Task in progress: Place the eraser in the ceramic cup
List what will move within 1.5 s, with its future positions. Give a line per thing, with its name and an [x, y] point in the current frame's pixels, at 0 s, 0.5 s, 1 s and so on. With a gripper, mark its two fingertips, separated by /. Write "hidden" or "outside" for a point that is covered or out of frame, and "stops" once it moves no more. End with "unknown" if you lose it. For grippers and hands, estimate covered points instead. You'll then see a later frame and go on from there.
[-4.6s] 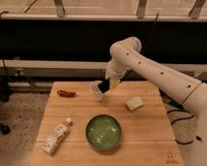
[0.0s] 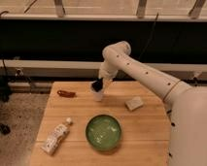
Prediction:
black eraser: [98, 85] [95, 85] [93, 85] [93, 86]
robot's right gripper: [101, 84]/[100, 82] [99, 87]/[96, 81] [101, 92]/[92, 76] [101, 92]/[92, 75]

